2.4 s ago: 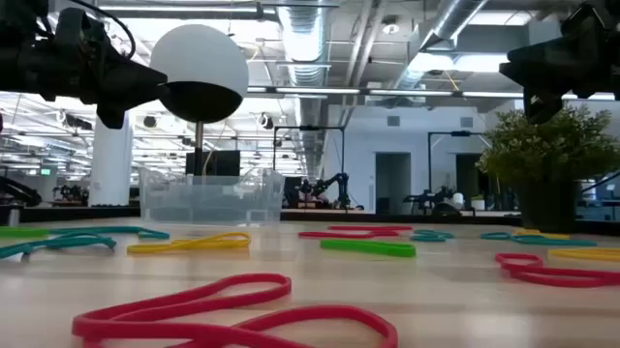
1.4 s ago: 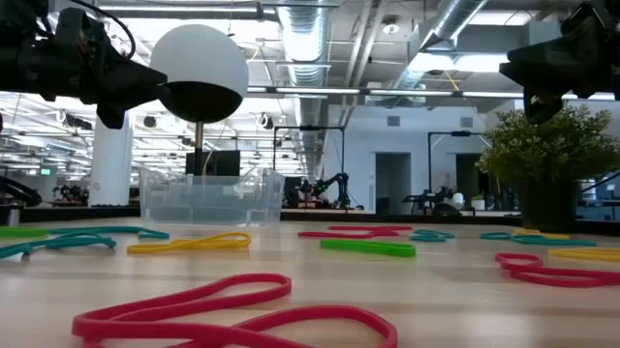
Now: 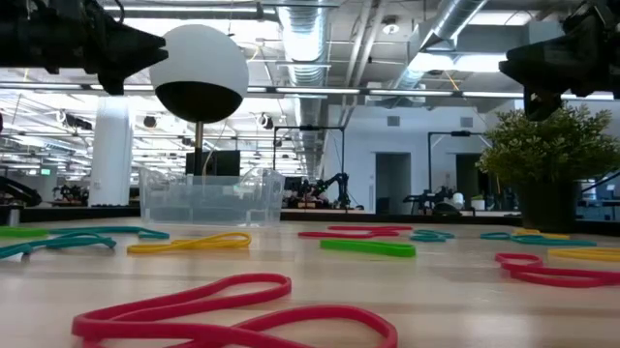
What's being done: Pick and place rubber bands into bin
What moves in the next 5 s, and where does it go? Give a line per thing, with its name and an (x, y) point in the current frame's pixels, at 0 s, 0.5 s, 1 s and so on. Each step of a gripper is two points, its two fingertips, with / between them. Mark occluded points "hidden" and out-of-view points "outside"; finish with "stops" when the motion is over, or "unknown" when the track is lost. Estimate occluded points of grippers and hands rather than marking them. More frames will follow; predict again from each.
robot's left gripper: (167, 52)/(166, 43) (187, 46)/(189, 37) (226, 65)/(229, 61) (224, 80)/(228, 75) (229, 62)/(233, 55) (229, 62)/(233, 55) (226, 71)/(229, 64) stops
robot's right gripper: (507, 57)/(499, 66) outside/(496, 0) (485, 14)/(476, 30) (442, 62)/(437, 77) (511, 187)/(515, 192) (482, 191)/(488, 194) (497, 199)/(503, 201) (505, 209)/(512, 211) (504, 242)/(512, 243) (495, 232)/(502, 232) (491, 233)/(499, 235)

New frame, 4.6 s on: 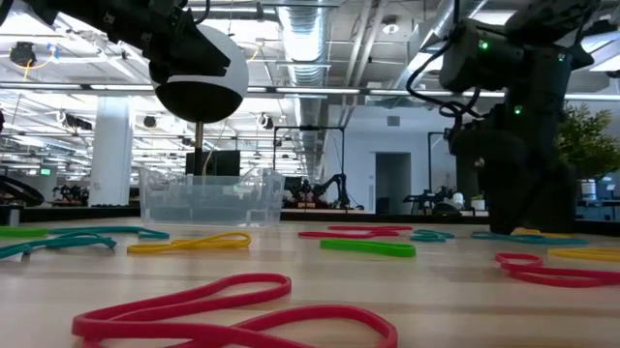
teal rubber band: (529, 238) (525, 236) (520, 235) (518, 235) (522, 238) (523, 239) (523, 239) (496, 231) (450, 217) (367, 120) (274, 102)
robot's left gripper: (226, 72)/(229, 64) (225, 72)/(229, 66) (225, 72)/(229, 66) (225, 72)/(229, 66) (225, 72)/(229, 66) (225, 72)/(229, 66) (225, 73)/(229, 66) (225, 74)/(228, 67) (225, 74)/(228, 67) (224, 74)/(228, 68) (203, 58)/(210, 53)
robot's right gripper: (495, 235)/(503, 235) (491, 232)/(498, 233) (479, 226)/(487, 228) (469, 223)/(477, 224) (477, 225)/(485, 226) (471, 225)/(478, 226) (481, 228)/(489, 229) (489, 249)/(497, 247) (432, 217)/(433, 217) (321, 78)/(321, 78) (266, 74)/(266, 74)

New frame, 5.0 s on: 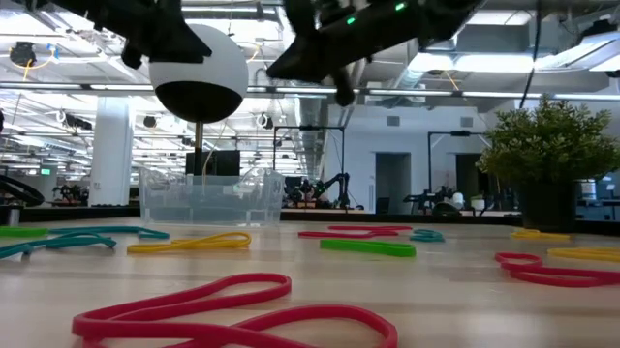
teal rubber band: (274, 102) (236, 160) (236, 197) (241, 206) (242, 209) (240, 212) stops
robot's left gripper: (203, 58)/(210, 53) (193, 63)/(199, 58) (193, 64)/(199, 59) (193, 64)/(199, 59) (193, 64)/(199, 59) (193, 64)/(199, 59) (193, 64)/(199, 59) (192, 70)/(198, 65) (193, 69)/(199, 64) (189, 79)/(194, 76) (177, 57)/(167, 43)
robot's right gripper: (266, 74)/(266, 74) (222, 146)/(222, 146) (237, 181)/(237, 181) (242, 197)/(242, 197) (242, 197)/(242, 197) (236, 179)/(238, 179) (232, 181)/(236, 182) (248, 141)/(252, 142) (294, 41)/(297, 45) outside outside

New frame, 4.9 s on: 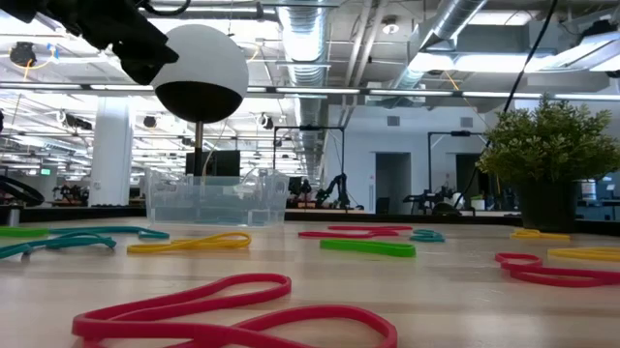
teal rubber band: (109, 232) (109, 232) (109, 232) (115, 225) (143, 188) (171, 151) (197, 132) (215, 185) (222, 208) (220, 212) (219, 216)
robot's left gripper: (177, 57)/(168, 43) (174, 86)/(165, 73) (149, 155)/(136, 147) (130, 226)/(117, 229) (122, 234)/(116, 235) (141, 189)/(141, 189) (220, 111)/(220, 111) (235, 169)/(235, 169) (229, 217)/(229, 217) (231, 216)/(228, 218) (233, 175)/(229, 177)
robot's right gripper: outside outside outside (420, 5)/(418, 14) stops

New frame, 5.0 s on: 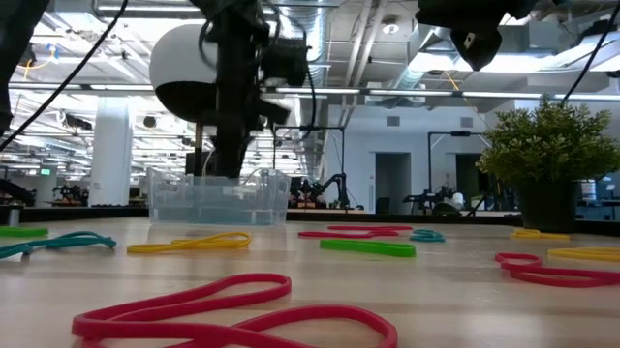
green rubber band: (21, 232) (21, 232) (21, 232) (21, 232) (21, 232) (33, 227) (93, 195) (152, 163) (200, 146) (202, 190) (202, 217)
robot's left gripper: (233, 175)/(229, 177) (216, 43)/(213, 37) (81, 127)/(71, 121) (32, 213)/(20, 212) (24, 224)/(13, 224) (19, 239)/(12, 240) (97, 158)/(97, 158) (192, 113)/(192, 113) (208, 140)/(208, 140) (206, 197)/(206, 197) (199, 214)/(199, 214)
robot's right gripper: (419, 9)/(417, 17) (426, 6)/(423, 15) (425, 7)/(423, 16) (410, 23)/(409, 30) (408, 26)/(407, 33) (410, 31)/(409, 38) (410, 31)/(409, 38) (410, 31)/(409, 38) (410, 31)/(409, 38) (411, 33)/(409, 40) (412, 36)/(411, 43)

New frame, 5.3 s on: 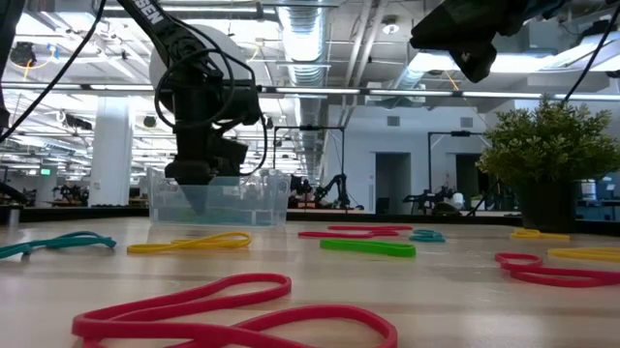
robot's left gripper: (199, 214)/(199, 214) (200, 212)/(198, 215) (214, 186)/(211, 188) (200, 105)/(194, 102) (104, 108)/(95, 102) outside outside outside outside outside (15, 194)/(15, 194)
robot's right gripper: (412, 36)/(411, 43) (412, 36)/(411, 43) (412, 36)/(411, 43) (417, 31)/(415, 38) (421, 27)/(419, 35) (411, 37)/(410, 44) (407, 42)/(406, 48) stops

